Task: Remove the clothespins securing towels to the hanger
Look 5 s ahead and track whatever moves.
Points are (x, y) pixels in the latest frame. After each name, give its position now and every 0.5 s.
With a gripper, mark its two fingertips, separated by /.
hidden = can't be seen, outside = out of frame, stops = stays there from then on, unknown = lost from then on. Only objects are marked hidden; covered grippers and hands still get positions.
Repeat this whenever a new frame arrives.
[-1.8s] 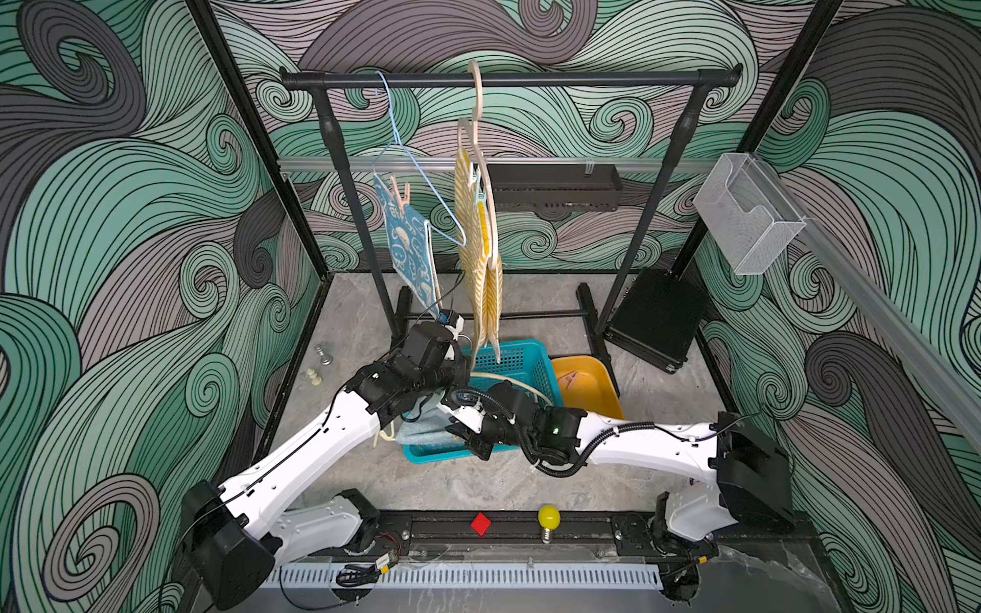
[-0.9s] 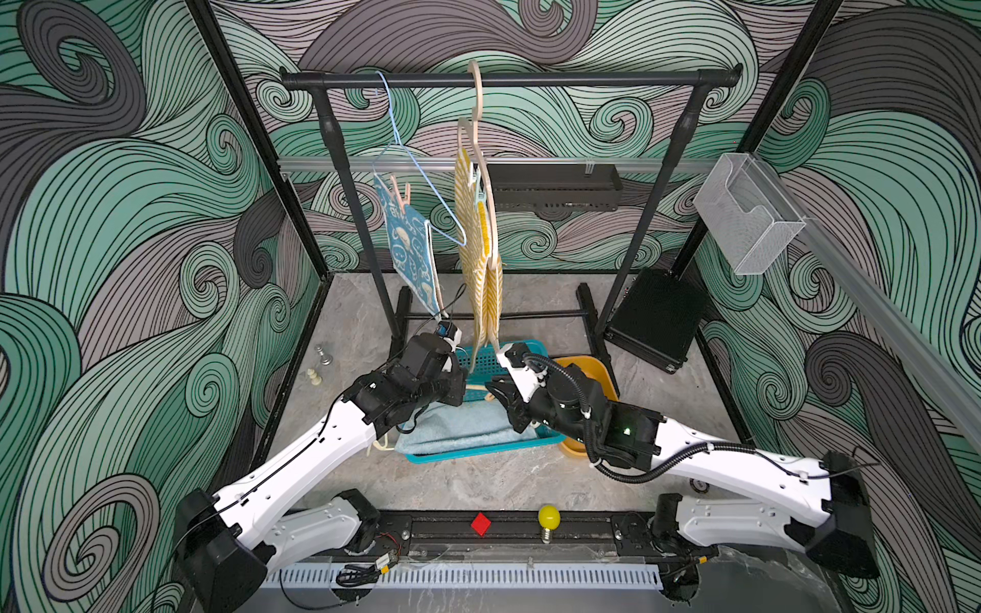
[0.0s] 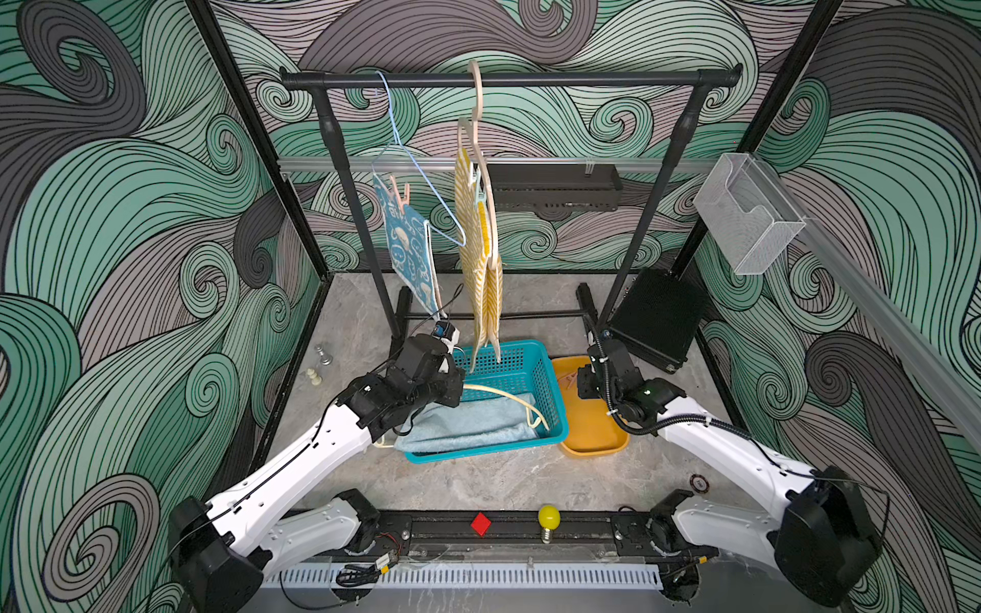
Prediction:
cream arched hanger: (463, 408) (463, 408) (461, 408) (461, 406) (458, 402) (454, 387) stops
robot's left gripper: (459, 376)/(460, 376) (458, 376)/(458, 376) (456, 376)/(457, 376) (455, 376)/(456, 376) (452, 369)/(453, 369) (449, 350)/(449, 350) (448, 342)/(449, 343) (449, 340)/(450, 340) (449, 340)/(450, 341) (445, 342)/(446, 343) (443, 349)/(444, 349)
robot's right gripper: (585, 372)/(590, 372) (588, 375)/(593, 376) (580, 371)/(593, 373) (574, 360)/(592, 362) (566, 355)/(581, 353) (551, 381)/(561, 374) (533, 398)/(542, 390) (524, 396)/(534, 388) (525, 389)/(525, 389) (521, 390)/(521, 390) (522, 374)/(522, 373)

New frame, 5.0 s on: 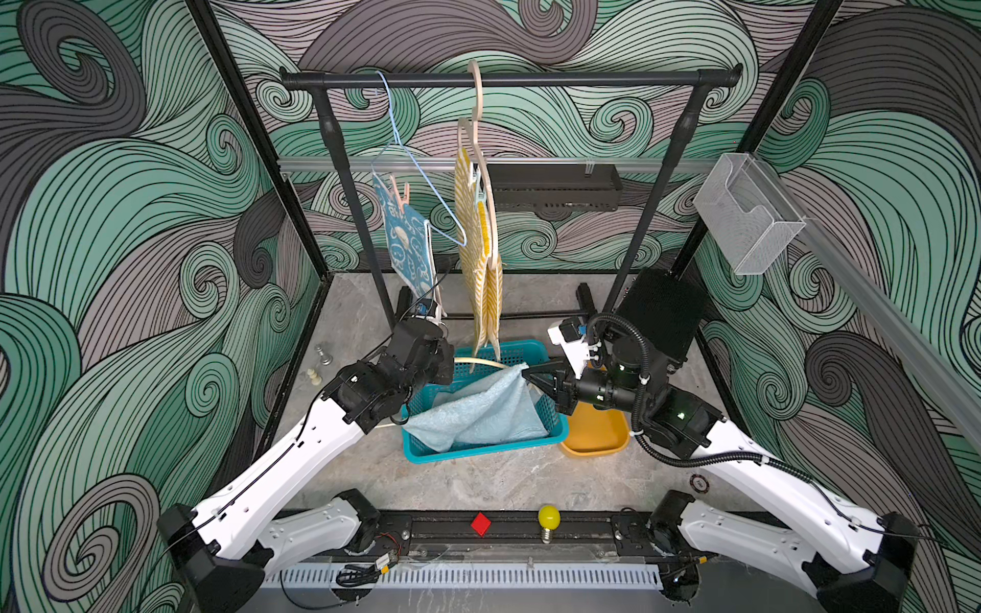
light blue towel: (477, 409) (489, 402) (506, 389) (520, 380) (521, 379) (545, 376) (560, 372) (504, 372) (502, 397) (493, 410) (485, 417)
cream arched hanger: (454, 385) (455, 387) (453, 387) (446, 385) (430, 387) (413, 390) (395, 392) (369, 391) stops
robot's left gripper: (443, 350)/(444, 350) (440, 355)/(440, 355) (436, 355)/(437, 355) (428, 353)/(429, 353) (410, 356)/(410, 356) (391, 356)/(392, 356) (376, 358)/(377, 358) (338, 360)/(339, 359) (332, 363)/(333, 362) (332, 363)/(333, 363) (322, 361)/(323, 361)
robot's right gripper: (523, 372)/(523, 372) (530, 351)/(530, 350) (538, 329)/(538, 329) (547, 312)/(548, 312) (554, 312)/(555, 312) (574, 299)/(575, 299) (572, 297)/(572, 297) (533, 312)/(533, 311) (501, 343)/(502, 342) (462, 387)/(462, 387) (440, 417)/(441, 416)

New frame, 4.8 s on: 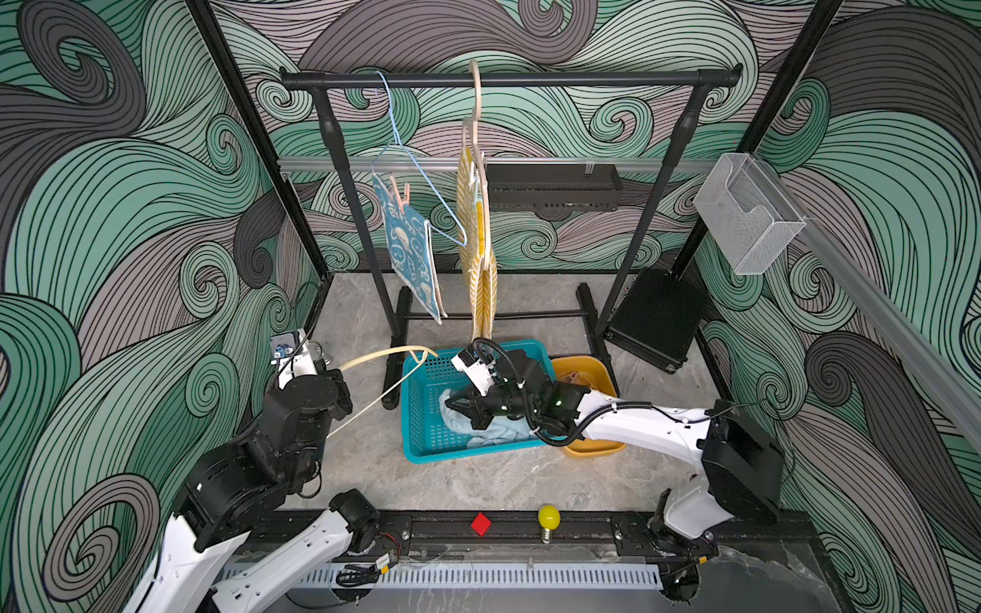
cream arched hanger: (359, 391) (372, 389) (404, 394) (433, 398) (443, 398) (449, 394) (450, 379) (453, 331) (509, 260) (588, 235) (587, 249)
robot's left gripper: (324, 362)/(325, 362) (334, 357)/(335, 357) (390, 352)/(391, 352) (431, 357)/(432, 357) (438, 357)/(439, 357) (437, 354)/(438, 355) (395, 348)/(434, 358) (384, 364)/(418, 381) (393, 357)/(427, 374) (405, 348)/(439, 365) (407, 345)/(442, 360)
robot's right gripper: (446, 404)/(447, 404) (440, 417)/(451, 404) (486, 400)/(496, 381) (515, 416)/(524, 395) (517, 418)/(523, 403) (516, 415)/(517, 412) (520, 403)/(521, 400) (531, 376)/(532, 373) (596, 346)/(598, 342) (653, 331)/(656, 328) (633, 328)/(637, 326)

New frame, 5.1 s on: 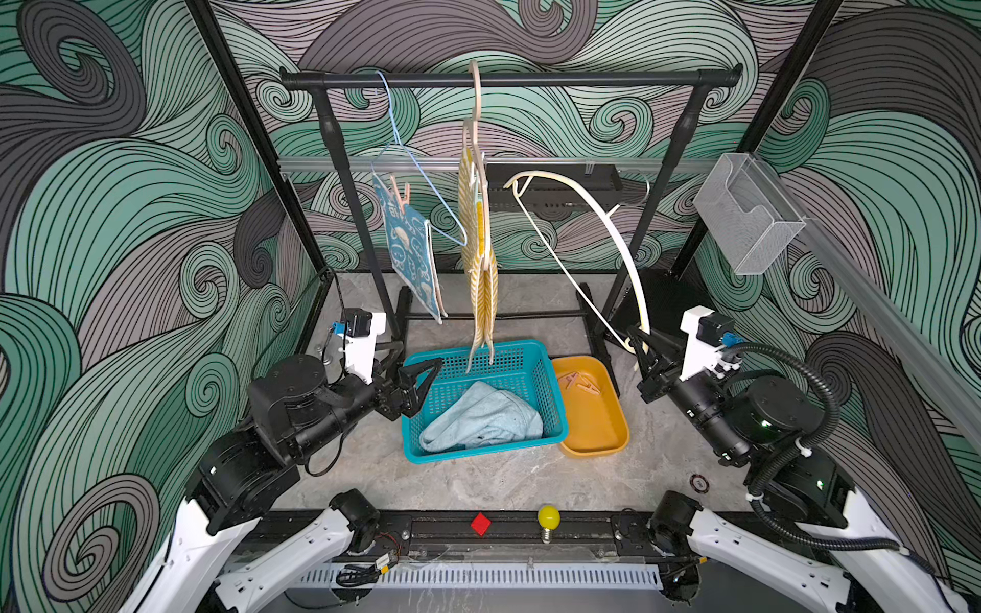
cream arched hanger: (583, 253) (584, 222) (601, 196) (623, 171) (627, 159) (621, 162) (631, 166) (633, 172) stops
robot's left gripper: (407, 344)/(442, 360) (410, 338)/(446, 352) (416, 328)/(453, 342) (416, 326)/(453, 340) (414, 325)/(452, 339) (410, 325)/(448, 338) (407, 325)/(445, 338) (404, 325)/(443, 338) (398, 324)/(438, 336) (398, 322)/(439, 333) (388, 325)/(429, 336)
robot's right gripper: (628, 327)/(632, 326) (623, 304)/(627, 302) (636, 260)/(641, 259) (646, 240)/(651, 240) (652, 228)/(657, 228) (642, 227)/(647, 227) (634, 231)/(651, 231) (635, 267)/(668, 266) (617, 315)/(638, 314) (562, 341)/(581, 333) (527, 308)/(548, 296)

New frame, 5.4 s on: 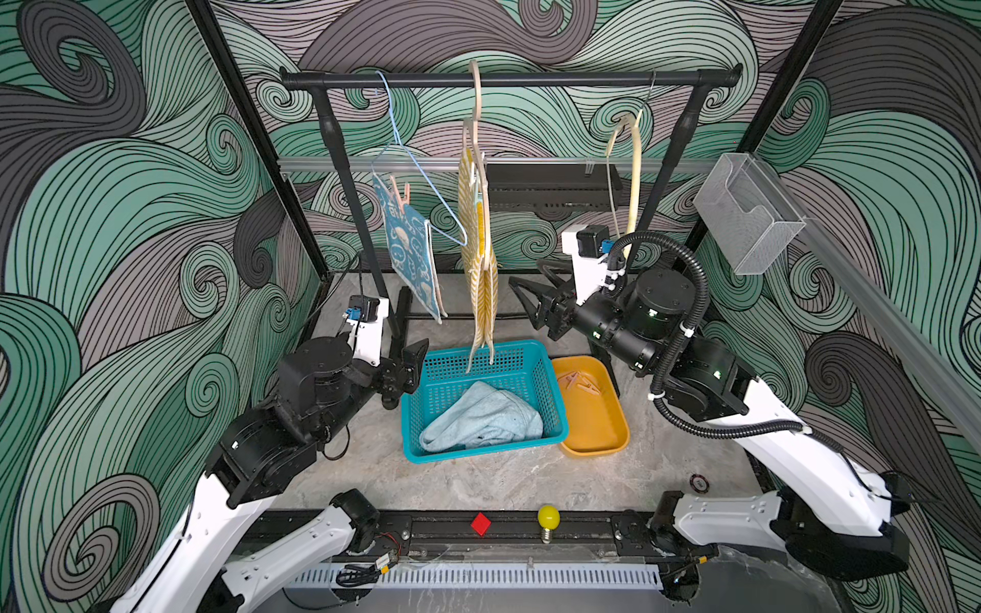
pink plastic hanger: (477, 172) (477, 172) (478, 172) (479, 169) (465, 164) (477, 162) (497, 162) (537, 161) (546, 202) (537, 227) (513, 249)
yellow striped towel: (478, 257) (478, 257) (478, 257) (479, 259) (467, 263) (478, 266) (495, 269) (521, 271) (546, 299) (538, 321) (519, 341)
white clothespin: (474, 173) (474, 173) (474, 173) (472, 173) (450, 177) (459, 178) (477, 178) (512, 175) (518, 218) (504, 243) (480, 266)
mint green clothespin: (478, 195) (478, 195) (479, 195) (482, 193) (466, 192) (477, 192) (497, 193) (533, 192) (543, 233) (533, 256) (511, 276)
robot's right gripper: (510, 280)/(535, 264) (487, 268)/(512, 250) (474, 252)/(494, 240) (489, 243)/(501, 237) (506, 229)/(509, 228) (511, 222)/(514, 221) (533, 210)/(536, 209) (591, 234)/(594, 233) (612, 269)/(614, 267) (615, 289)/(618, 287) (600, 299)/(601, 297)

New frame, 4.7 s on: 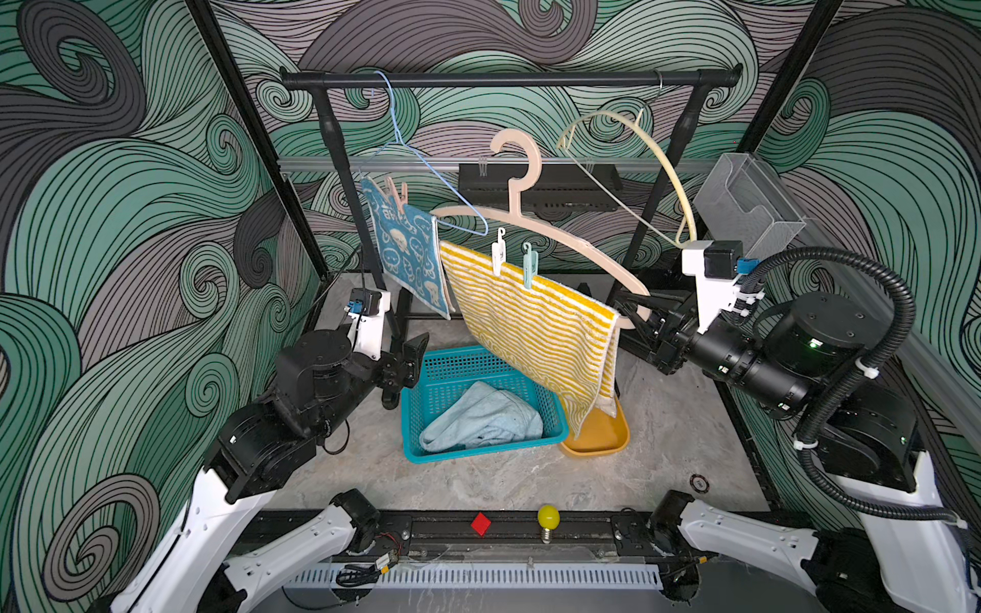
pink plastic hanger: (533, 238) (500, 256) (468, 268) (450, 283) (449, 291) (455, 307) (461, 323) (465, 335) (467, 341) stops
yellow striped towel: (535, 329) (509, 348) (486, 360) (473, 373) (471, 377) (475, 386) (479, 395) (481, 401) stops
white clothespin: (498, 253) (468, 274) (437, 293) (422, 306) (423, 313) (427, 330) (431, 347) (435, 360) (436, 368) (438, 375) (438, 377)
mint green clothespin: (529, 265) (500, 284) (469, 297) (455, 310) (454, 316) (457, 332) (461, 349) (464, 361) (465, 369) (467, 376) (468, 377)
blue wire hanger: (414, 172) (379, 178) (372, 172) (371, 173) (374, 175) (385, 175) (396, 176) (404, 176) (406, 174) stops
robot's left gripper: (387, 323)/(429, 335) (379, 328)/(421, 340) (380, 329)/(421, 341) (373, 335)/(415, 348) (377, 341)/(418, 354) (391, 340)/(430, 353) (409, 343)/(446, 353) (425, 341)/(458, 347) (428, 331)/(452, 333) (444, 326)/(460, 327) (457, 325)/(460, 325)
robot's right gripper: (615, 294)/(617, 292) (588, 301)/(589, 299) (558, 306)/(560, 304) (536, 314)/(537, 313) (531, 313)/(532, 312) (534, 324)/(535, 323) (533, 340)/(533, 339) (533, 351)/(533, 350) (536, 361)/(536, 360) (541, 367)/(542, 366) (542, 368)/(544, 364)

